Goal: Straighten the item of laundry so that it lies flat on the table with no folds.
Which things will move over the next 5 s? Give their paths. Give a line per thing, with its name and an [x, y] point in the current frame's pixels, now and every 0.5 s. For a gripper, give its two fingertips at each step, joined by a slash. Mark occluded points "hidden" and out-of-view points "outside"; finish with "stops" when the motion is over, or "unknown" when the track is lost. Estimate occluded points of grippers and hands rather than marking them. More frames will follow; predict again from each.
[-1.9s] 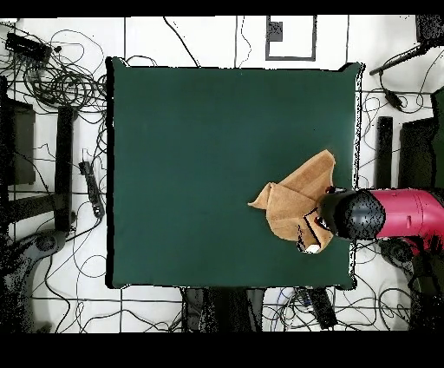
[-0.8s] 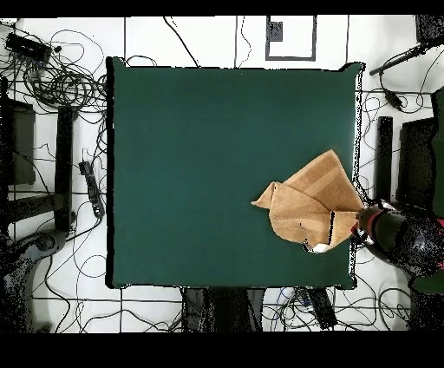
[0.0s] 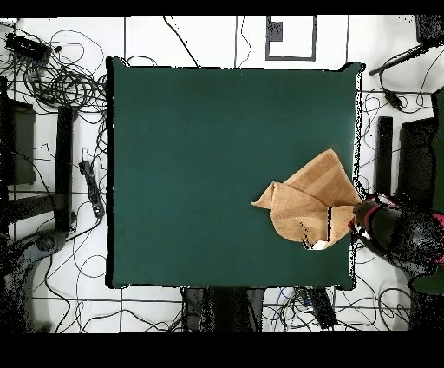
tan towel: [313, 203] [312, 203] [296, 194] [278, 187] [264, 177] [261, 167] [258, 159] [257, 155] [259, 156] [263, 156] [266, 156]
gripper: [356, 209]/[356, 209] [350, 206]/[350, 206] [312, 187]/[312, 187] [258, 167]/[258, 167] [238, 147]/[238, 147] [255, 133]/[255, 133] [247, 110]/[247, 110] [234, 111]/[234, 111] [242, 109]/[242, 109] [265, 111]/[265, 111] [279, 114]/[279, 114]

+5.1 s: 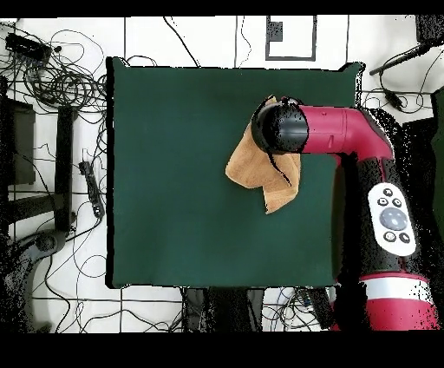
gripper: [279, 114]/[279, 114] [277, 116]/[277, 116] [277, 116]/[277, 116] [277, 117]/[277, 117] [277, 117]/[277, 117] [268, 110]/[268, 110] [243, 96]/[243, 96] [247, 103]/[247, 103] [264, 112]/[264, 112] [261, 111]/[261, 111] [255, 108]/[255, 108]

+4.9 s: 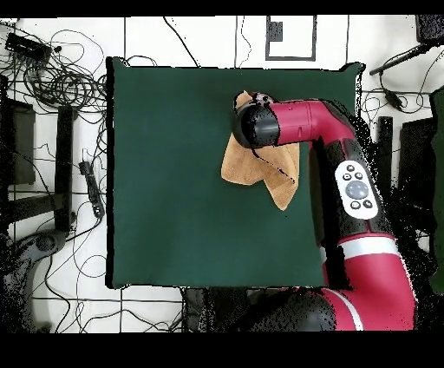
gripper: [255, 108]/[255, 108] [255, 107]/[255, 107] [253, 104]/[253, 104] [250, 105]/[250, 105] [248, 109]/[248, 109] [247, 113]/[247, 113] [260, 113]/[260, 113] [265, 118]/[265, 118] [268, 119]/[268, 119] stops

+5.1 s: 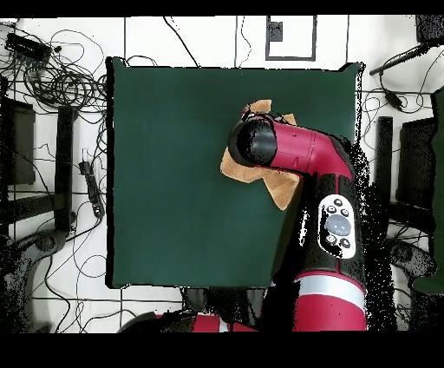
gripper: [268, 120]/[268, 120] [268, 120]/[268, 120] [271, 121]/[271, 121] [275, 121]/[275, 121] [283, 123]/[283, 123] [285, 126]/[285, 126] [279, 121]/[294, 126] [279, 121]/[294, 126] [279, 121]/[294, 125] [284, 121]/[299, 125] [332, 127]/[346, 134]

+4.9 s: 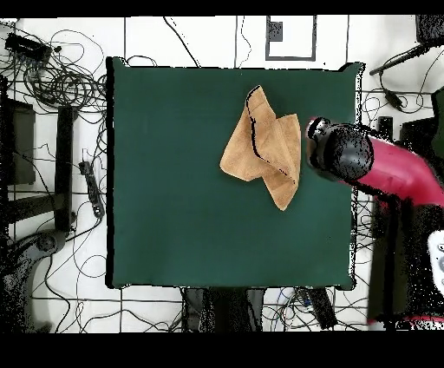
gripper: [323, 125]/[337, 132] [361, 136]/[375, 142] [350, 131]/[365, 136] [339, 124]/[354, 127] [330, 120]/[345, 123] [334, 121]/[349, 124] [333, 138]/[348, 142] [319, 155]/[334, 158] [306, 166]/[321, 168] [297, 174]/[311, 175] [296, 177]/[311, 178]

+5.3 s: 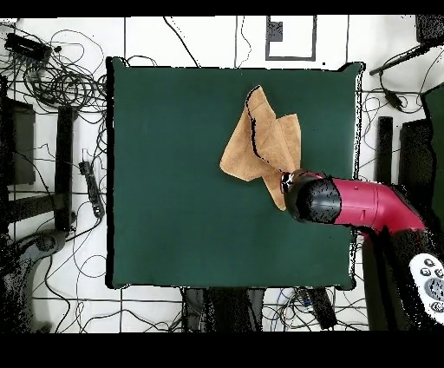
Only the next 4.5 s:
gripper: [294, 176]/[309, 177] [290, 177]/[305, 177] [267, 175]/[281, 174] [252, 178]/[266, 176] [252, 180]/[266, 179] [248, 179]/[261, 177] [245, 176]/[258, 174] [246, 175]/[259, 172] [238, 174]/[252, 172] [226, 179]/[239, 177]

